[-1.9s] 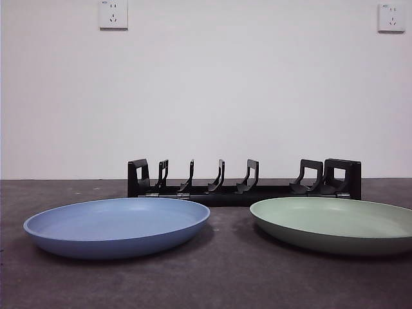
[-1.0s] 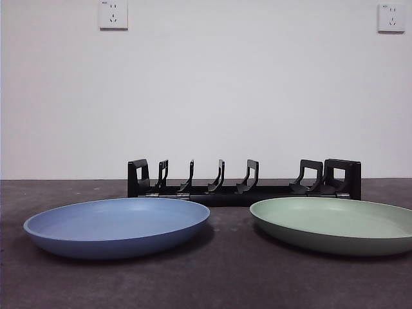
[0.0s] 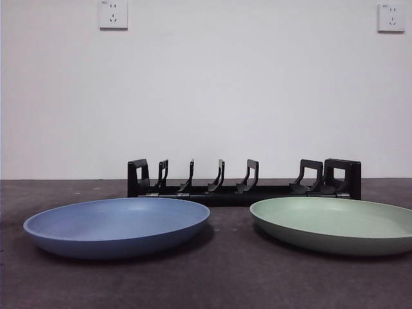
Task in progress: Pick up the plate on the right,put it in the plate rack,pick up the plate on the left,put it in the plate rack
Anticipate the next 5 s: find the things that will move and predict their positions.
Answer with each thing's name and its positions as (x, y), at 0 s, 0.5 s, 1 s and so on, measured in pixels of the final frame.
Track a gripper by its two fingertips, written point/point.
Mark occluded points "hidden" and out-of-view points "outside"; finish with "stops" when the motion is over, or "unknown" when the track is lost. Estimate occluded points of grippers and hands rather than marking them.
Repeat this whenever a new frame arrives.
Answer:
green plate: (341, 226) (341, 226) (341, 226) (341, 226) (339, 226) (329, 223) (317, 143) (307, 81) (288, 70) (288, 70) (280, 69)
left gripper: outside (25, 11)/(29, 0) (50, 13)/(54, 0) (54, 11)/(58, 0) (54, 12)/(58, 0) (71, 8)/(76, 0) (120, 6)/(129, 0) (173, 22)/(190, 0) (205, 92)/(226, 29) (223, 74)/(233, 43) (222, 80)/(223, 56)
right gripper: outside (392, 13)/(411, 34) (382, 125)/(411, 135) (375, 197)/(411, 201) (390, 223)/(411, 225) (391, 218)/(399, 221) (383, 139)/(390, 142) (378, 78)/(384, 82) (360, 70)/(367, 75) (360, 69)/(367, 75) (352, 63)/(359, 75)

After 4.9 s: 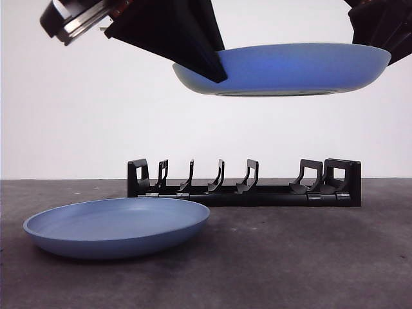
green plate: (282, 70) (271, 68) (253, 64) (203, 21) (191, 88) (190, 119) (181, 139) (183, 147) stops
left gripper: (223, 79)/(224, 55) (222, 83)/(222, 58) (227, 79)/(225, 59) outside (200, 61)/(202, 58) (201, 97)/(204, 95) (192, 117)/(195, 115) (189, 131)/(192, 128) (174, 95)/(189, 87) outside outside
right gripper: (356, 66)/(363, 71) (335, 54)/(345, 87) (348, 0)/(364, 6) outside outside outside outside outside outside outside (209, 91)/(252, 118)

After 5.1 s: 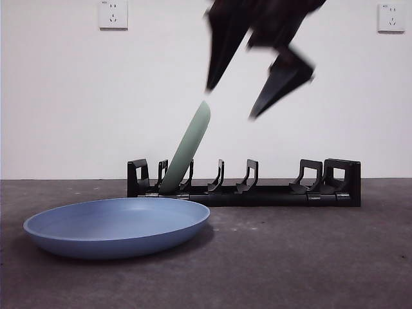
blue plate: (117, 228) (117, 228) (117, 228) (117, 228) (110, 231) (142, 161) (195, 52) (210, 30) (232, 32) (264, 33) (258, 75)
left gripper: outside outside outside outside outside outside (113, 59)/(149, 0) (133, 47)/(148, 14) (187, 18)/(192, 5) (267, 8)/(270, 3) (273, 60)/(276, 57)
right gripper: (209, 91)/(252, 118) (182, 193)/(226, 205) (180, 206)/(213, 214) (183, 212)/(208, 216) (189, 215)/(198, 216) (220, 147)/(225, 148) (271, 46)/(276, 49) (294, 26)/(299, 31) (299, 7)/(312, 20) outside outside

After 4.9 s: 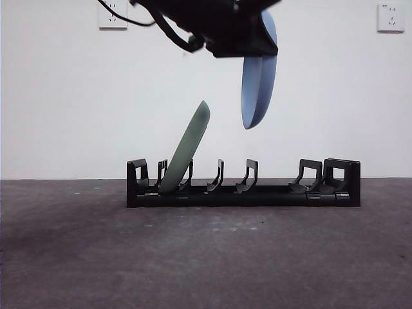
blue plate: (259, 69) (247, 119) (241, 145) (247, 149) stops
left gripper: (274, 54)/(277, 51) (263, 106)/(265, 104) (254, 134)/(257, 131) (246, 140)/(262, 138) (241, 110)/(260, 106) (170, 15)/(190, 19) outside outside outside outside outside

